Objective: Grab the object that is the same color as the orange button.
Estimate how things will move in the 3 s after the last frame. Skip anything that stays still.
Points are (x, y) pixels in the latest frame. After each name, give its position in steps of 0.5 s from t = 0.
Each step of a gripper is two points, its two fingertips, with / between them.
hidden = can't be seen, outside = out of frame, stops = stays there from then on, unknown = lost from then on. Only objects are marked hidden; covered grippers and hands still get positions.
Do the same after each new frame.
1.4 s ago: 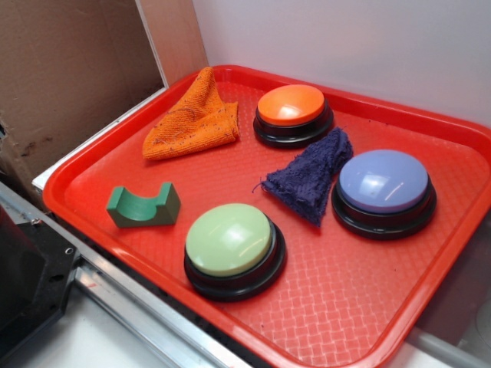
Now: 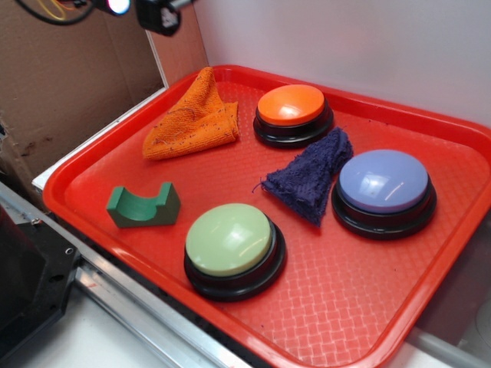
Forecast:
orange cloth: (194, 123) (194, 123) (194, 123) (194, 124) (194, 125) (190, 122) (168, 102)
robot's right gripper: (118, 15)/(160, 30) (120, 56)/(159, 75) (134, 86)/(172, 104) (148, 117)/(185, 131) (157, 133)/(189, 143) (163, 136)/(179, 142) (150, 123)/(161, 127)

